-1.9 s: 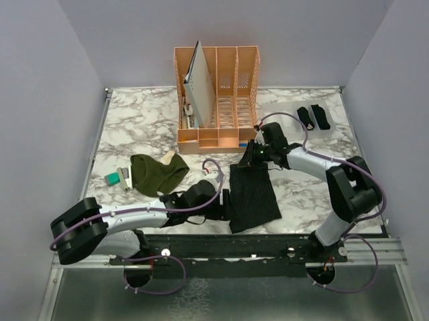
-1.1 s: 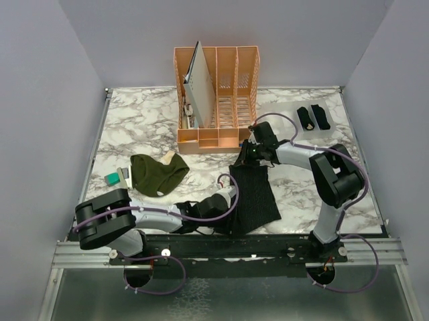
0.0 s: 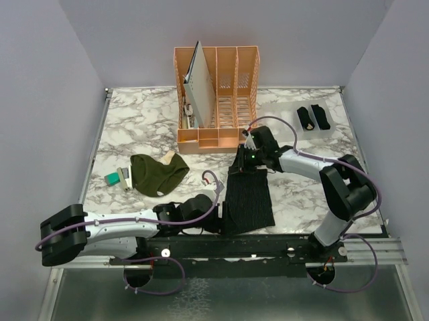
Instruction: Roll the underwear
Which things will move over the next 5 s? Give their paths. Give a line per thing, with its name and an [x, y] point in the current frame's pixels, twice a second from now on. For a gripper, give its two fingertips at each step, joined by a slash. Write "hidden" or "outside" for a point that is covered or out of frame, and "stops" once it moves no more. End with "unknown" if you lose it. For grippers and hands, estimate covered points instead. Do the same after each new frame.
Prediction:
robot's left gripper: [225, 224]/[238, 227] [225, 232]/[235, 234] [217, 218]/[234, 221] [218, 207]/[236, 211] [235, 205]/[253, 211] [246, 208]/[262, 214] [251, 214]/[266, 218] [249, 219]/[265, 223] [239, 206]/[256, 209] [223, 190]/[242, 192] [229, 175]/[250, 178]
robot's right gripper: [229, 173]/[231, 173] [231, 171]/[233, 171] [230, 165]/[235, 166] [263, 175]/[267, 176] [260, 174]/[263, 175] [260, 181]/[263, 182] [265, 163]/[273, 165] [261, 171]/[268, 173] [258, 167]/[265, 168] [266, 180]/[277, 183] [271, 209]/[279, 213]

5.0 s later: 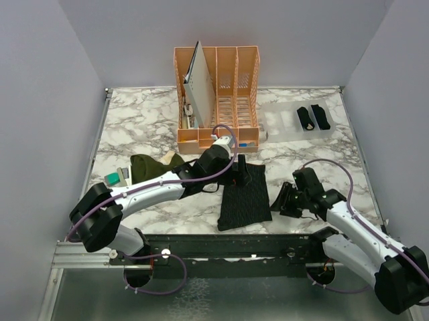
robot's left gripper: [229, 175]/[250, 178] [225, 179]/[245, 181] [226, 181]/[245, 183] [243, 168]/[261, 169] [258, 164]/[272, 164] [258, 168]/[271, 168] [261, 168]/[272, 168] [259, 168]/[270, 169] [258, 169]/[266, 170] [257, 170]/[264, 171] [258, 170]/[260, 170]
robot's right gripper: [271, 209]/[280, 213] [268, 215]/[275, 219] [268, 217]/[271, 218] [268, 217]/[269, 217] [270, 217]/[270, 217] [271, 217]/[271, 217] [271, 217]/[271, 217] [271, 215]/[271, 215] [270, 213]/[270, 213] stops

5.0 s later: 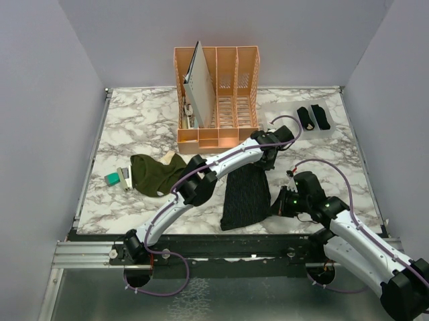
black pinstriped underwear: [247, 197] [245, 197] [243, 196] [242, 195] [240, 194] [236, 196] [231, 198] [228, 197] [225, 203] [222, 209] [221, 210]
robot's left gripper: [258, 170]/[260, 170] [260, 168]/[260, 168] [250, 166]/[250, 166] [253, 162]/[253, 162] [249, 158]/[249, 158] [243, 160]/[243, 160] [228, 169]/[228, 169] [226, 161]/[226, 161] [213, 174]/[213, 174] [202, 183]/[202, 183] [195, 186]/[200, 183]
robot's right gripper: [268, 212]/[268, 212] [268, 210]/[268, 210] [267, 208]/[268, 208] [263, 204]/[263, 204] [259, 207]/[259, 207] [251, 212]/[251, 212] [244, 219]/[244, 219] [238, 215]/[239, 215] [233, 222]/[233, 222] [231, 227]/[231, 227] [231, 230]/[232, 230]

